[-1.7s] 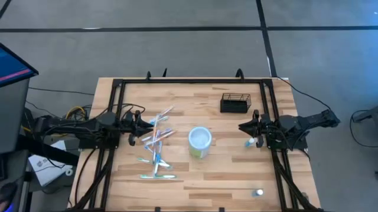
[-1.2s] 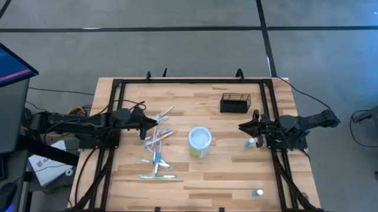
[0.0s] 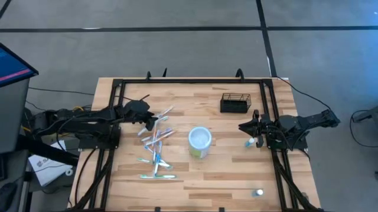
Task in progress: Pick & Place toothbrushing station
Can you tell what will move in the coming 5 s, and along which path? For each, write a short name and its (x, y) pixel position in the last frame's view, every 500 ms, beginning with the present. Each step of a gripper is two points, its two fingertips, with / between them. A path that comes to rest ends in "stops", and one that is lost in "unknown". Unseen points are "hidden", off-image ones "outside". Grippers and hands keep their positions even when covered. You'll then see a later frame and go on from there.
pink toothbrush: (155, 130) (155, 130) (153, 128) (151, 128) (153, 126) (157, 128) (162, 129) (167, 125) (172, 120) (185, 118) (191, 118)
blue and white toothbrush: (154, 124) (154, 124) (153, 125) (152, 125) (153, 124) (156, 124) (160, 123) stops
robot's left gripper: (154, 115)/(157, 119) (154, 115)/(157, 119) (156, 117)/(158, 119) (158, 118)/(158, 118) (159, 116)/(159, 116) (162, 117)/(162, 117) (165, 120)/(165, 120) (162, 115)/(162, 115) (170, 109)/(170, 109) (186, 108)/(186, 108) (194, 106)/(194, 106)
robot's right gripper: (239, 127)/(239, 125) (239, 127)/(239, 125) (239, 127)/(239, 125) (239, 128)/(239, 126) (239, 128)/(239, 126) (239, 126)/(239, 124) (241, 121)/(241, 119) (243, 120)/(242, 118) (242, 120)/(242, 118) (234, 119)/(234, 116) (223, 114)/(223, 111)

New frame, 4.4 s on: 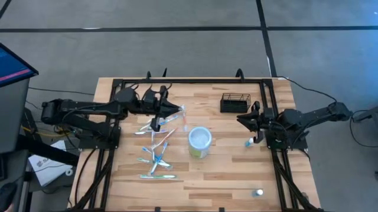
pink toothbrush: (184, 118) (190, 118) (196, 117) (196, 117) (196, 117) (196, 117) (196, 118) (199, 117) (209, 110) (224, 105) (237, 99)
robot's left gripper: (183, 108)/(183, 108) (195, 107)/(195, 107) (194, 107)/(194, 107) (195, 107)/(195, 107) (195, 107)/(195, 107) (195, 106)/(195, 106) (195, 107)/(195, 107) (193, 103)/(193, 104) (187, 109)/(187, 109) stops
robot's right gripper: (236, 119)/(236, 117) (225, 114)/(226, 112) (211, 114)/(211, 109) (201, 117)/(201, 108) (197, 116)/(197, 106) (197, 116)/(197, 108) (194, 112)/(194, 109) (196, 111)/(196, 110) (207, 102)/(207, 102) (223, 99)/(223, 99) (239, 92)/(239, 92)

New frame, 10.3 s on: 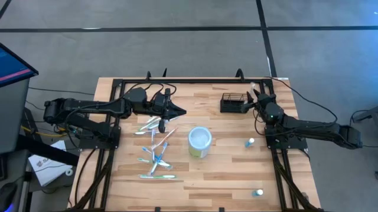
robot's right gripper: (247, 91)/(253, 89) (247, 89)/(255, 86) (246, 89)/(253, 86) (241, 102)/(246, 97) (245, 130)/(246, 125) (249, 140)/(251, 134) (250, 143)/(252, 136) stops

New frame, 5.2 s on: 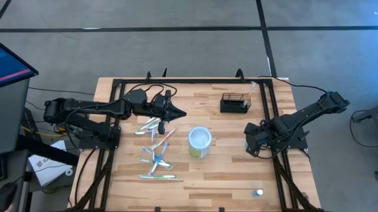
small teal toothpaste tube with white cap: (250, 143) hidden hidden hidden hidden (243, 134) (238, 121) (235, 108) (235, 102) (236, 99) (234, 97)
robot's right gripper: (249, 144)/(253, 137) (250, 145)/(254, 137) (249, 144)/(253, 137) (250, 142)/(252, 140) (250, 142)/(252, 139) (246, 132)/(247, 130) (240, 119)/(242, 116) (240, 104)/(242, 102) (237, 99)/(239, 97) (239, 95)/(241, 93) (236, 95)/(238, 93)

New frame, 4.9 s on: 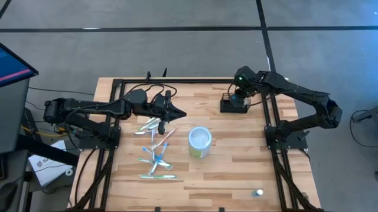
robot's right gripper: (236, 94)/(238, 92) (235, 97)/(237, 95) (234, 97)/(236, 96) (230, 100)/(233, 97) (231, 100)/(233, 98) (231, 100)/(234, 97) (234, 101)/(237, 97) (237, 118)/(239, 114) (246, 146)/(246, 141) (257, 171)/(258, 166) (262, 188)/(263, 183)

